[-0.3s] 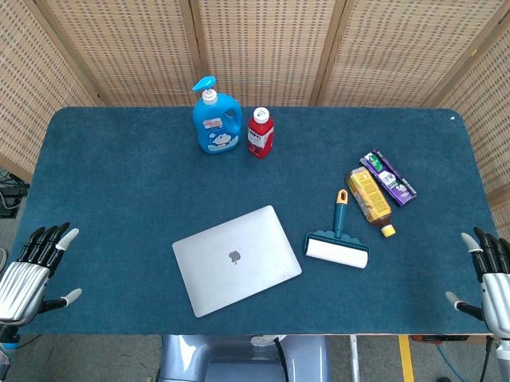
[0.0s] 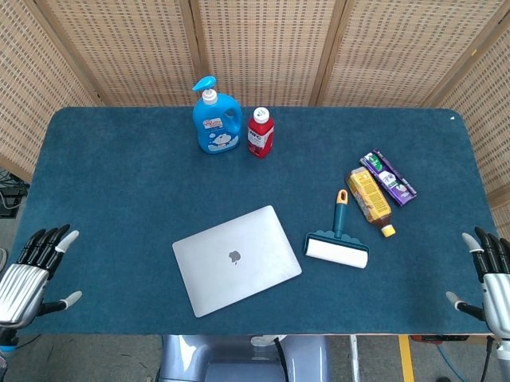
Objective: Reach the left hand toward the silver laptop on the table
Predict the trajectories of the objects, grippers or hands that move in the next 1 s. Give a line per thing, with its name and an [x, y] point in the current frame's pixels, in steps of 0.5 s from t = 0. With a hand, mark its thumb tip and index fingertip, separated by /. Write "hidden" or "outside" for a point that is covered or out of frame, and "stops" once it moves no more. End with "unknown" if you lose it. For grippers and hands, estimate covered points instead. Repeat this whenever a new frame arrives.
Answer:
left robot hand: [81, 293]/[78, 232] [131, 273]/[142, 229] [190, 285]/[212, 247]

